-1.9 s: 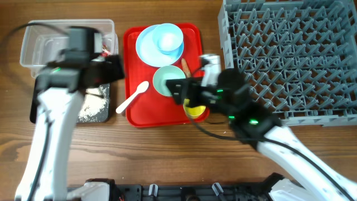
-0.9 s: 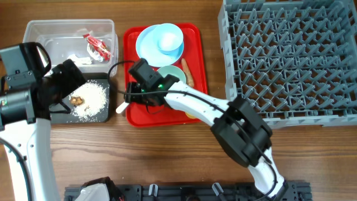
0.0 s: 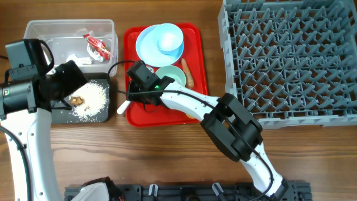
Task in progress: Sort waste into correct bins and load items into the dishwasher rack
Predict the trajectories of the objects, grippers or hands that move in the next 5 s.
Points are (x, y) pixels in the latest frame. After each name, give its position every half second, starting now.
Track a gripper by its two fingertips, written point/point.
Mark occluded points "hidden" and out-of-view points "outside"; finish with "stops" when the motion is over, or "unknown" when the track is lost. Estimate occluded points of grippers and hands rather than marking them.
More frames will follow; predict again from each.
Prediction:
white plastic spoon: (132, 98) (136, 99) (143, 100) (159, 83) (194, 46) (246, 47) (240, 67) (239, 76) stops
robot's left gripper: (57, 91)/(81, 75) (57, 92)/(81, 75) (56, 92)/(81, 75) (55, 93)/(83, 74) (55, 93)/(83, 74) (55, 93)/(83, 74) (55, 93)/(83, 74) (55, 93)/(83, 74) (102, 80)/(130, 76) (173, 92)/(197, 99) (181, 107)/(200, 112)
robot's right gripper: (129, 94)/(137, 96) (135, 96)/(136, 96) (143, 97)/(144, 97) (151, 84)/(152, 84) (194, 51)/(195, 51) (250, 42)/(251, 42) (243, 58)/(245, 58) (232, 61)/(247, 60) (228, 48)/(256, 53) (255, 53)/(282, 64) (255, 55)/(282, 67)

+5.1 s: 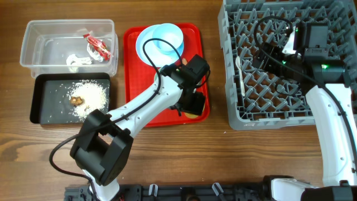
yellow cup: (194, 106) (194, 106) (195, 107) (174, 72) (163, 49) (162, 47) (160, 46) (165, 48) (171, 53) (172, 59) (171, 57)
robot's left gripper: (180, 107)/(199, 111) (183, 106)/(190, 107) (184, 106)/(184, 106) (150, 58)/(150, 58) (152, 55)/(152, 55) (153, 55)/(153, 55) (153, 54)/(153, 54) (153, 54)/(153, 54) (160, 61)/(160, 61) (160, 65)/(160, 65) (160, 65)/(160, 65)
robot's right gripper: (255, 56)/(282, 67) (255, 56)/(282, 67) (252, 56)/(279, 67) (217, 42)/(233, 42) (183, 57)/(186, 45) (174, 55)/(175, 39) (180, 55)/(180, 32) (177, 60)/(172, 31) (177, 71)/(166, 37) (180, 73)/(168, 45) (177, 72)/(166, 43)

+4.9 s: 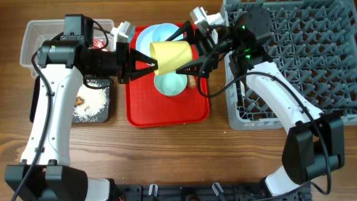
yellow cup: (171, 57) (171, 57) (185, 46) (198, 36) (218, 26) (219, 26) (237, 44) (247, 66) (253, 88) (257, 106) (250, 106)
robot's left gripper: (160, 65)/(160, 65) (160, 65)/(160, 65) (160, 65)/(160, 64) (160, 65)/(160, 65) (151, 70)/(152, 69) (141, 71)/(144, 70) (132, 67)/(141, 64) (129, 67)/(140, 64) (127, 67)/(138, 64) (126, 68)/(139, 64) (121, 69)/(143, 63)
robot's right gripper: (177, 71)/(166, 45) (177, 68)/(168, 47) (176, 67)/(168, 48) (202, 45)/(198, 29) (224, 32)/(222, 21) (220, 25)/(223, 25) (235, 45)/(248, 49) (256, 82)/(274, 87) (255, 92)/(272, 98) (252, 101)/(269, 106) (248, 96)/(272, 104)

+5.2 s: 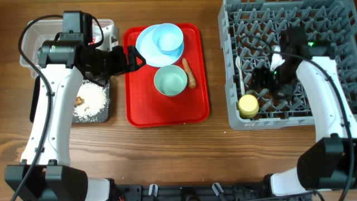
mint green bowl: (170, 80) (170, 80) (170, 80) (170, 81) (166, 81) (164, 83) hidden hidden hidden hidden (279, 15)
robot's left gripper: (120, 69)/(144, 62) (87, 70)/(111, 58) (69, 79)/(95, 65) stops
robot's right gripper: (250, 89)/(273, 96) (207, 57)/(221, 58) (186, 79)/(193, 80) (182, 80)/(188, 81) (178, 84)/(182, 84) (179, 89)/(179, 89) (203, 61)/(203, 61) (290, 20)/(290, 20) outside (283, 0)/(283, 0) (288, 4)/(288, 4)

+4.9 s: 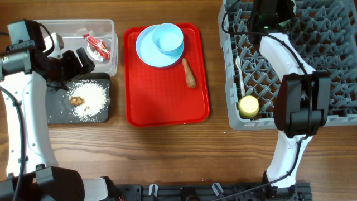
mint green bowl: (283, 13) (271, 18) (262, 23) (254, 28) hidden hidden hidden (252, 28) stops
light blue bowl: (168, 39) (168, 39) (168, 39) (168, 39) (168, 39) (168, 39) (167, 39) (166, 40) (165, 45) (168, 46) (215, 26)
light blue plate: (160, 46) (160, 46) (160, 46) (160, 46) (160, 46) (160, 46) (160, 46) (160, 46) (160, 46) (160, 51) (160, 55)
robot's right gripper: (292, 3)/(292, 3) (278, 6)/(278, 6) (269, 14)/(274, 11) (236, 23)/(257, 9) (206, 24)/(234, 18) (163, 37)/(182, 38) (168, 48)/(182, 52) (170, 49)/(178, 52) (177, 53)/(177, 53) (179, 58)/(179, 58) (249, 20)/(250, 20)

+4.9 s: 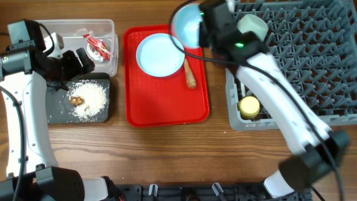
light blue bowl: (190, 26) (283, 26) (284, 35) (285, 45) (279, 50) (271, 54) (267, 60) (263, 66) (259, 72) stops
light blue plate: (160, 55) (160, 55) (160, 55) (160, 55) (160, 55) (160, 55) (160, 55) (160, 55) (160, 55) (160, 55) (149, 76)
robot's right gripper: (217, 25)/(217, 25) (296, 30)/(296, 30) (291, 39)/(291, 39) (293, 40)/(293, 40) (285, 41)/(285, 41) (257, 51)/(273, 31) (247, 42)/(269, 24) (166, 55)/(188, 47) (162, 67)/(181, 72) (170, 71)/(177, 74) (171, 85)/(171, 85)

